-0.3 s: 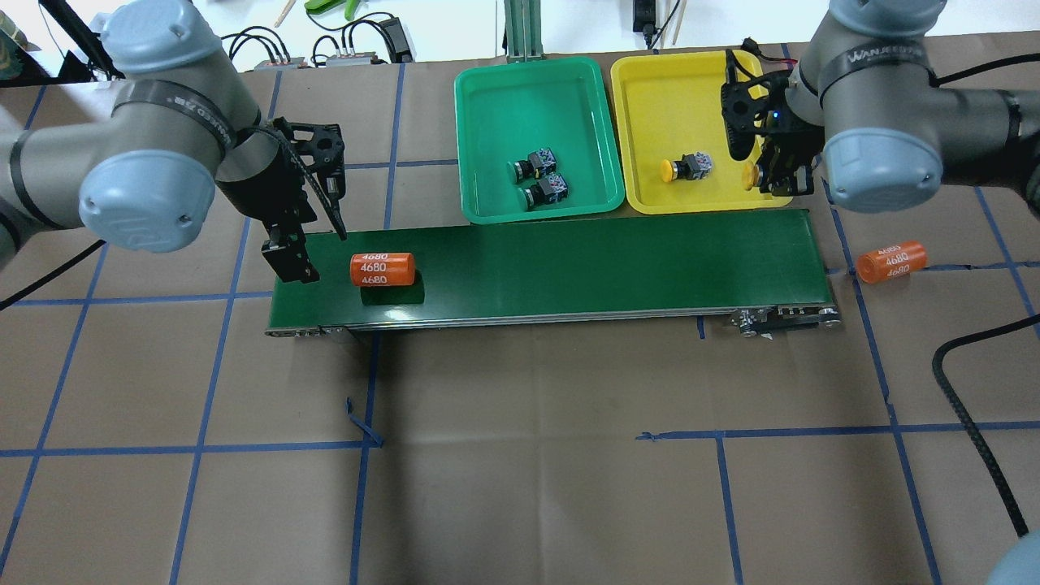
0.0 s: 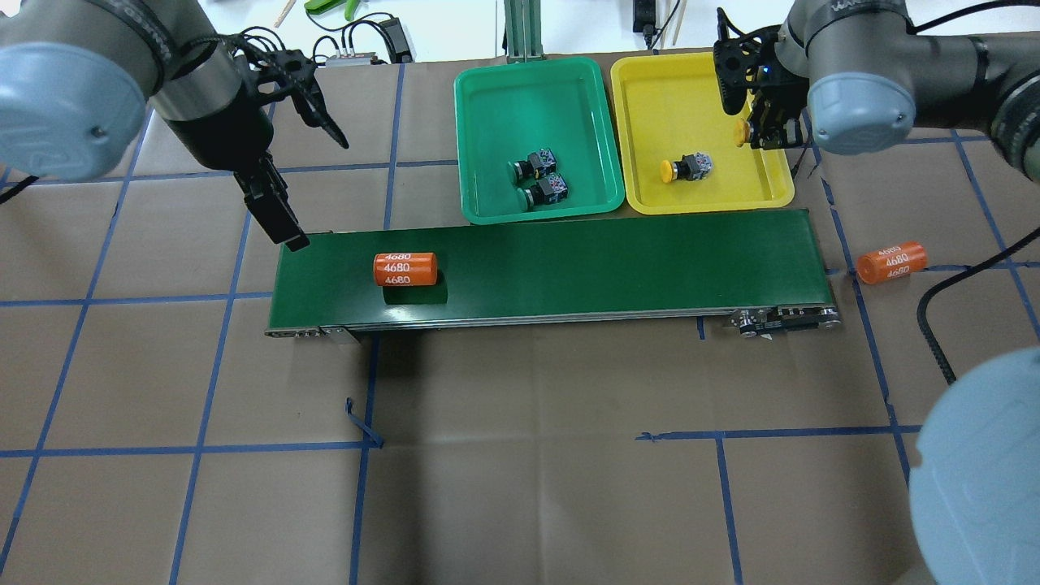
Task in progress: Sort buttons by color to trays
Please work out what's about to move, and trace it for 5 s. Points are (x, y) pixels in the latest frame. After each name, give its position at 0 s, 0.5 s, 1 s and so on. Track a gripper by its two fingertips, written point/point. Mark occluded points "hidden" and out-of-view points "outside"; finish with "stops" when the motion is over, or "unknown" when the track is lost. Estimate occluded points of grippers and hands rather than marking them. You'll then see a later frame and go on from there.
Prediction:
orange cylinder marked 4680: (405, 270) (439, 268) (473, 265) (507, 263) (543, 263) (579, 261) (615, 260) (649, 257) (684, 255) (718, 254) (753, 252)
yellow push button with black body: (760, 130) (729, 130) (698, 130) (667, 130) stops
robot's left gripper: (281, 191)/(304, 241) (256, 152)/(318, 179) (252, 145)/(331, 142) (250, 146)/(332, 137) (243, 148)/(326, 138) (239, 152)/(323, 142) (247, 157)/(330, 148) (253, 164)/(335, 156) stops
robot's right gripper: (758, 142)/(754, 122) (711, 120)/(708, 102) (671, 132)/(666, 105) (697, 118)/(691, 66) (719, 123)/(741, 73) (726, 146)/(787, 119) (708, 165)/(790, 153) (743, 151)/(829, 144) (754, 142)/(843, 139) (728, 148)/(820, 150) (728, 152)/(820, 152)

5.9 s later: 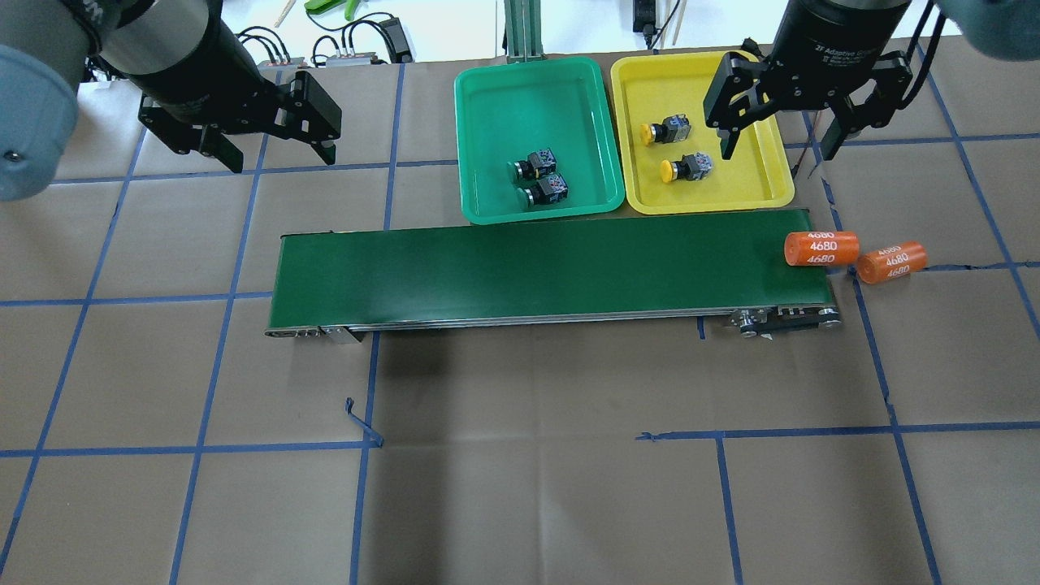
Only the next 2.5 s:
orange cylinder marked 4680: (821, 249) (862, 273) (872, 335) (868, 375) (866, 399) (866, 400)

